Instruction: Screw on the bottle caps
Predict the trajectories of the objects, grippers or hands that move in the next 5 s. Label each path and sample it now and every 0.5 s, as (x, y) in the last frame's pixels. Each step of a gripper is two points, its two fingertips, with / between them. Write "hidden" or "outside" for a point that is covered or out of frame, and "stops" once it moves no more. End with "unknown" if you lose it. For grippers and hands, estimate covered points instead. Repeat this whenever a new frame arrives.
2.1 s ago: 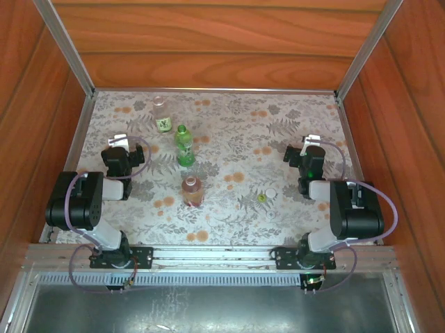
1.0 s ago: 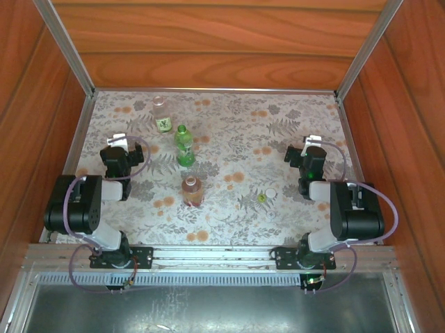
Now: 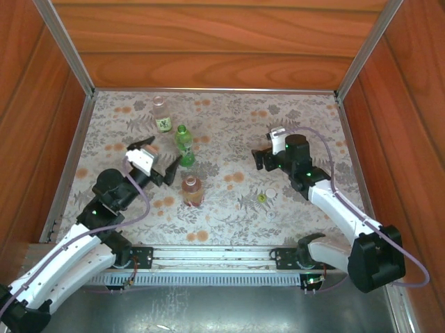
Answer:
amber tea bottle: (193, 191) (193, 191) (193, 191) (193, 191) (195, 191) (215, 181) (226, 179) stops
robot's left gripper: (155, 137)/(180, 155) (185, 169)/(201, 192) (186, 174)/(202, 195) (189, 179)/(202, 196) (193, 179)/(203, 193) (223, 165)/(230, 179) (227, 168)/(232, 182) (226, 163)/(234, 185) (226, 167)/(235, 187) (227, 168)/(235, 185) (229, 167)/(237, 184)
robot's right gripper: (253, 151)/(276, 143) (246, 159)/(268, 149) (245, 157)/(267, 146) (244, 154)/(266, 144) (246, 156)/(268, 147) (259, 153)/(284, 152) (263, 159)/(287, 159) stops

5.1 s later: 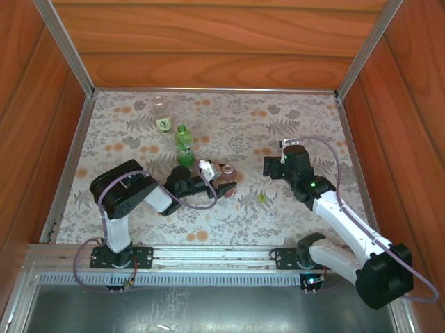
robot's left gripper: (230, 168)/(237, 184) (231, 171)/(236, 186) (227, 175)/(231, 190) stops
robot's right gripper: (266, 159)/(290, 158) (266, 162)/(290, 164) (258, 195)/(277, 195) (266, 210)/(280, 210) (267, 213)/(277, 214) (265, 213)/(273, 213) (262, 205)/(269, 205) (245, 181)/(253, 180) (225, 171)/(232, 168) (221, 174)/(228, 171) (220, 176)/(226, 173)

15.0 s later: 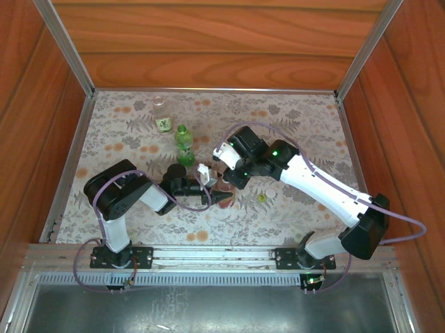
robot's right gripper: (225, 179)/(229, 173) (224, 179)/(228, 173) (224, 179)/(229, 174) (225, 181)/(230, 174) (228, 184)/(233, 178) (229, 184)/(233, 178) (230, 182)/(235, 177) (230, 182)/(236, 175) (228, 176)/(235, 169) (229, 170)/(235, 165) (228, 170)/(234, 165)

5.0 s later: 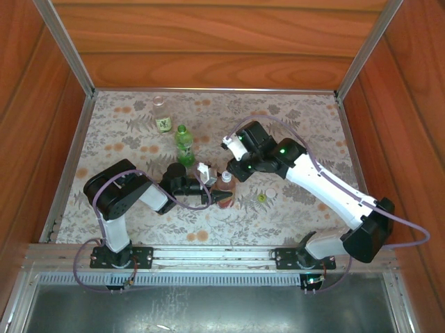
robot's right gripper: (228, 170)/(234, 165) (225, 171)/(230, 168) (222, 177)/(230, 168) (222, 175)/(227, 170) (222, 177)/(228, 170) (222, 178)/(228, 171) (222, 177)/(227, 172) (223, 180)/(227, 175) (224, 178)/(228, 173) (226, 173)/(231, 168) (223, 171)/(228, 166)

